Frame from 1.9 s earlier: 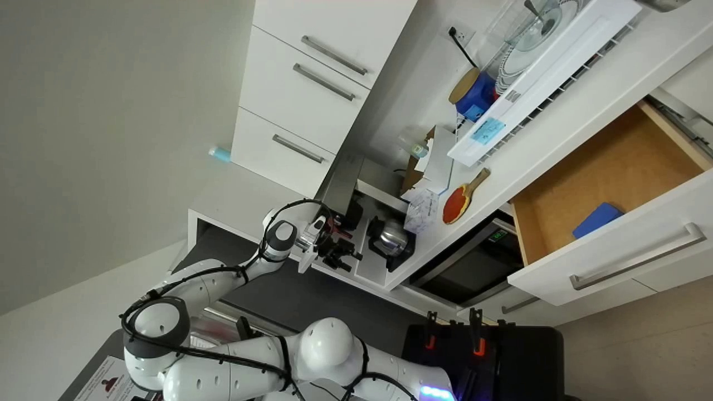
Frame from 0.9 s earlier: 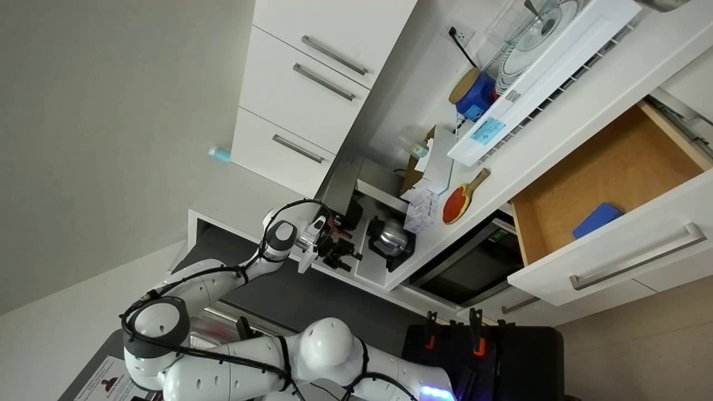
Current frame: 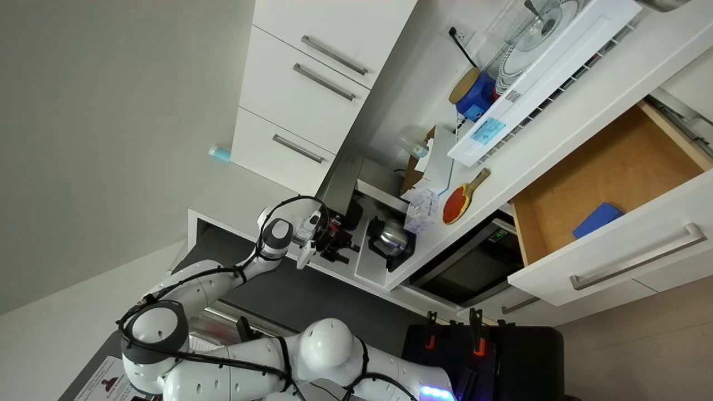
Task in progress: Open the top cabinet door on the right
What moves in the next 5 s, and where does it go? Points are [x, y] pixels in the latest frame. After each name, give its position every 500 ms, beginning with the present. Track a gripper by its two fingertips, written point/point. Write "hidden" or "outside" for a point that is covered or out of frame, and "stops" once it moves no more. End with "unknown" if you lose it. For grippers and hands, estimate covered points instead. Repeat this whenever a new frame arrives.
gripper: [358, 249]/[348, 261] [333, 202]/[325, 213] [325, 192]/[319, 205] [325, 191]/[318, 204] [305, 151]/[301, 167] [300, 124]/[298, 143] [302, 105]/[300, 124] [326, 76]/[321, 96] [329, 60]/[323, 81] [332, 56]/[326, 78] [340, 55]/[333, 76]

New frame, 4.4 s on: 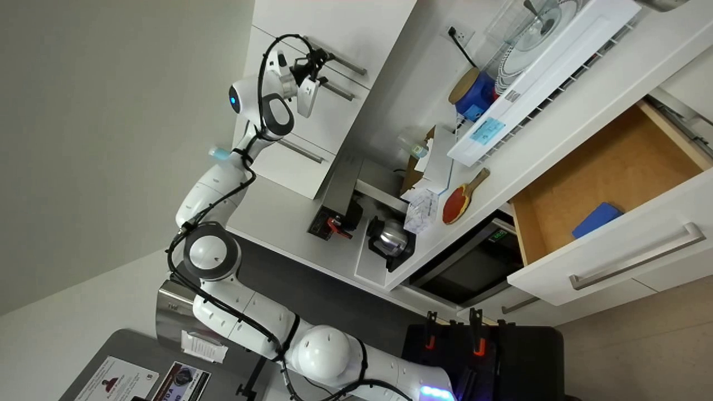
gripper: [333, 57]/[327, 78] [337, 55]/[331, 77] [349, 54]/[340, 73] [352, 54]/[344, 70] [350, 60]/[347, 66] [349, 61]/[348, 65] [348, 63]/[346, 67] [348, 63]/[345, 68] [348, 62]/[345, 67] [353, 42]/[349, 49] [364, 12]/[360, 20]

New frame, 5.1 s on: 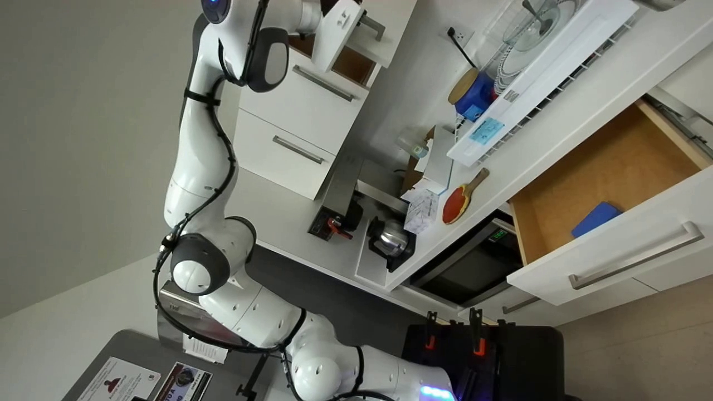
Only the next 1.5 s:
white cabinet door with metal handle: [348, 11] [365, 10] [382, 8] [398, 7]
gripper: [365, 10]/[360, 20] [374, 2]/[356, 28] outside outside/[272, 10]

